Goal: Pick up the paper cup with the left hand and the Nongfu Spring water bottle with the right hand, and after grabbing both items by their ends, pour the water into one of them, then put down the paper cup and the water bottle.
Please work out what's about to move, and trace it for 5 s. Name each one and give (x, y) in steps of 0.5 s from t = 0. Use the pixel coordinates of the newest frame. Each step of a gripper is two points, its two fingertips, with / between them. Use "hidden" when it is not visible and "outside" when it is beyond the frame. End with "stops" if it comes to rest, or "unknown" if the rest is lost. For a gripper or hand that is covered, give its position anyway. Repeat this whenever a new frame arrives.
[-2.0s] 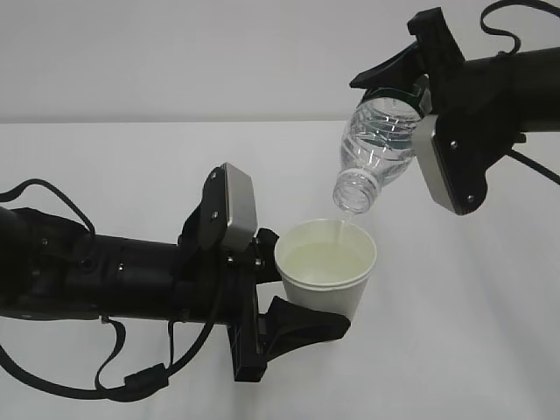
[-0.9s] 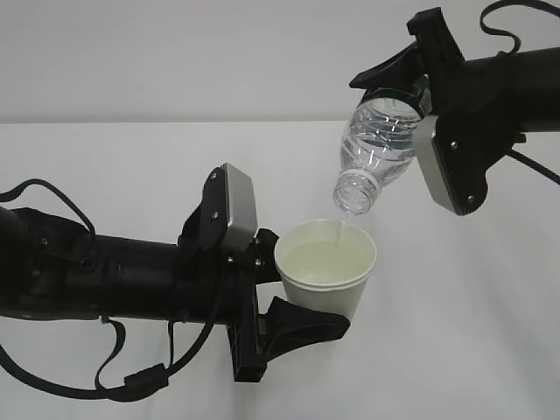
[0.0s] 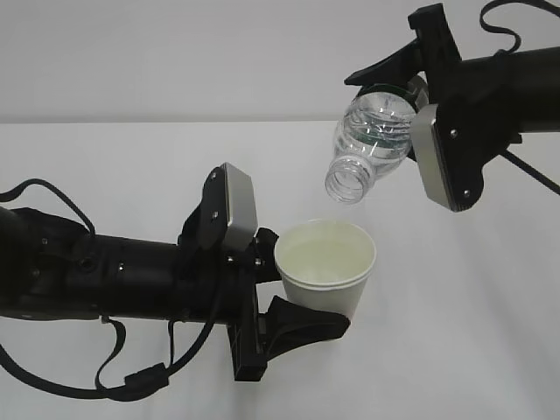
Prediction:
clear water bottle with green label: (378, 134) (374, 120) (372, 112) (371, 91) (375, 61) (384, 44) (397, 40) (408, 37) (418, 35) (431, 35) (431, 44)
robot's right gripper: (368, 133)/(353, 86) (365, 132)/(355, 82) (363, 132)/(357, 80) (361, 121)/(359, 68) (359, 101)/(367, 47) (365, 98)/(380, 48) (376, 100)/(396, 56) (379, 93)/(404, 53) (384, 78)/(415, 45) (391, 81)/(425, 55) (390, 88)/(425, 68)

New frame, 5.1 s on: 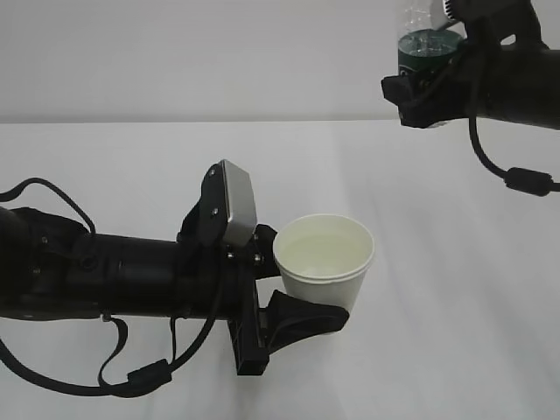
white paper cup: (324, 269) (322, 269) (321, 268) (321, 265) (320, 260) (319, 258) (319, 256) stops
clear water bottle with green label: (431, 45) (449, 48) (475, 60) (498, 90) (501, 109) (493, 129) (489, 142) (488, 159) (490, 169) (487, 182) (485, 188)
robot's left gripper: (328, 271)/(344, 314) (326, 271)/(342, 314) (326, 270)/(341, 312) (325, 265)/(341, 305) (324, 263)/(341, 302) (324, 261)/(341, 300) (323, 259)/(341, 297) stops
robot's right gripper: (389, 92)/(424, 72) (411, 90)/(446, 75) (433, 99)/(471, 87) (455, 124)/(495, 115) (457, 145)/(497, 137) (450, 159)/(489, 151) (448, 171)/(486, 164) (445, 186)/(483, 180) (450, 186)/(488, 182) (448, 205)/(484, 202) (444, 210)/(481, 207)

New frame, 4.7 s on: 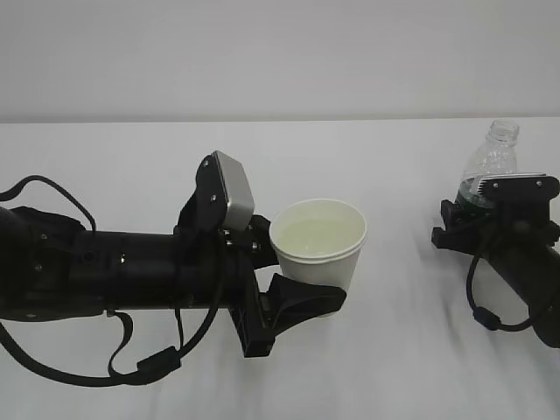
white paper cup: (318, 253) (318, 253) (318, 253) (318, 253) (318, 253) (318, 253) (318, 253) (317, 252) (316, 251) (314, 243) (311, 234)
robot's left gripper: (322, 256)/(341, 293) (322, 256)/(341, 293) (322, 256)/(341, 293) (322, 256)/(340, 294) (322, 256)/(340, 294) (321, 256)/(340, 294) (321, 256)/(340, 293) (321, 256)/(340, 294) (320, 254)/(339, 291) (318, 247)/(338, 283) (315, 238)/(336, 272)
robot's right gripper: (446, 212)/(483, 209) (444, 209)/(480, 207) (438, 213)/(480, 210) (434, 210)/(478, 206) (444, 194)/(491, 188) (453, 191)/(502, 185) (451, 202)/(500, 194) (459, 193)/(510, 185) (475, 192)/(529, 183) (496, 190)/(553, 180) (513, 191)/outside

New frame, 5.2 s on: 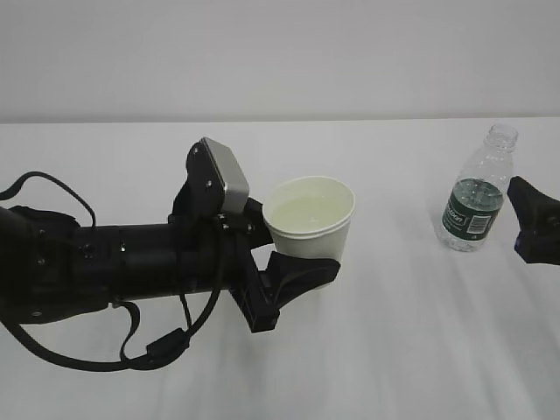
white paper cup: (309, 228) (300, 217) (266, 195) (223, 174) (195, 161) (169, 149) (151, 146) (151, 154) (150, 164) (145, 174) (137, 182)
robot's left gripper: (312, 231)/(334, 264) (301, 221)/(325, 251) (266, 199)/(290, 224) (225, 179)/(250, 197) (199, 167)/(225, 183) (169, 157)/(196, 170) (156, 155)/(184, 166) (149, 156)/(178, 166) (154, 172)/(182, 182) (150, 193)/(178, 200) (133, 188)/(163, 194)

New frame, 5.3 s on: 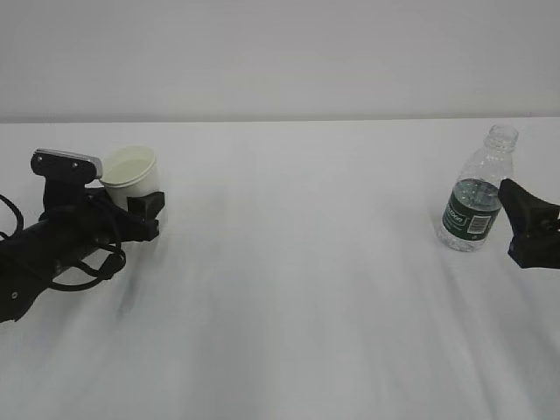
white paper cup: (132, 184) (130, 190) (129, 195) (128, 199) stops
robot's left gripper: (130, 193)/(160, 198) (124, 193)/(154, 197) (126, 208)/(156, 212) (126, 208)/(156, 212) (124, 208)/(158, 212) (122, 203)/(160, 208) (115, 212)/(154, 216) (105, 209)/(146, 215) (94, 213)/(136, 219) (83, 210)/(126, 216) (60, 161)/(107, 169)

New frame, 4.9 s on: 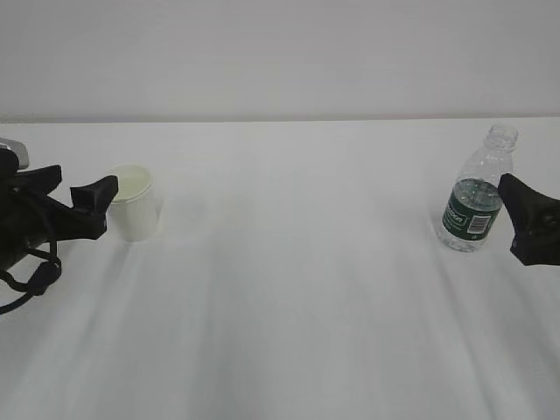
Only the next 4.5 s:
robot's left gripper: (66, 171)/(112, 179) (37, 133)/(88, 142) (2, 103)/(58, 112) outside/(36, 100) outside/(28, 104) outside/(17, 99) outside/(4, 92) outside/(1, 95) stops
robot's right gripper: (505, 185)/outside (521, 179)/outside (545, 149)/outside outside outside outside outside outside outside outside

